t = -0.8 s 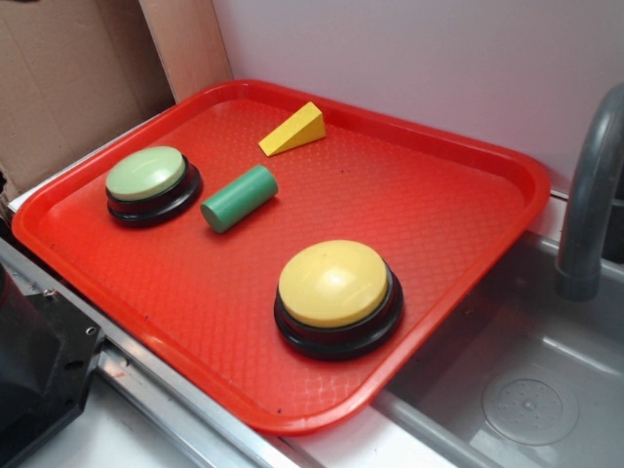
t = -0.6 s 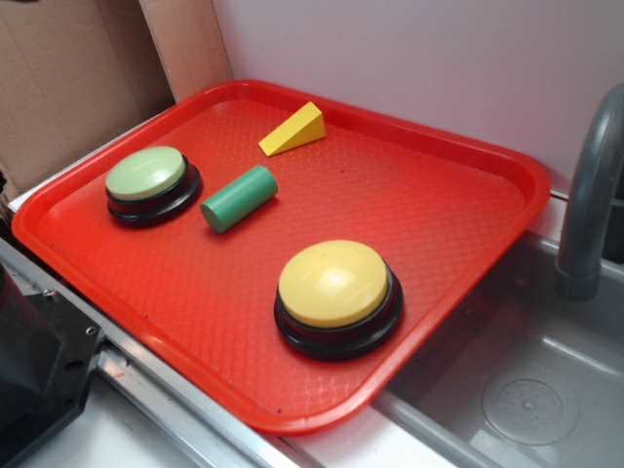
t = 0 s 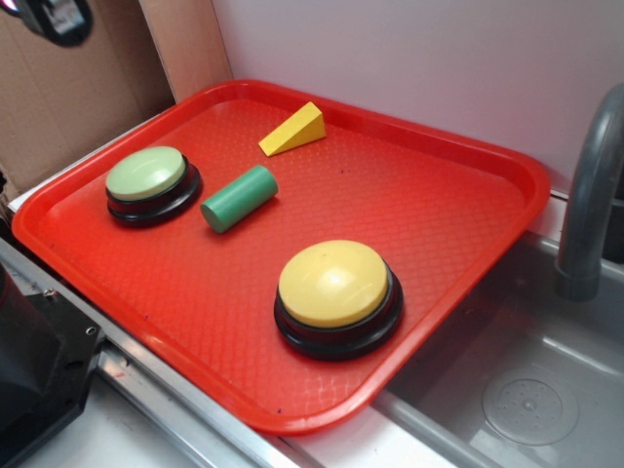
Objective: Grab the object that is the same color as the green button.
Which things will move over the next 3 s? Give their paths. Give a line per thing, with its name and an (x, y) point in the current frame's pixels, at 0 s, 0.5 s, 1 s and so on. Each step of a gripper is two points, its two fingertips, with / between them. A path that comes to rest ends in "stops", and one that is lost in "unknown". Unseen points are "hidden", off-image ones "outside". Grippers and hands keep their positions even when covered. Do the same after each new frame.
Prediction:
green cylinder: (240, 199) (240, 199) (240, 199) (237, 197) (231, 192) (220, 144) (184, 60)
robot's right gripper: (46, 21)/(87, 44) (146, 90)/(181, 130) (200, 152)/(236, 192) (231, 180)/(263, 220) (247, 181)/(269, 210) (237, 154)/(263, 175) (195, 62)/(231, 73)

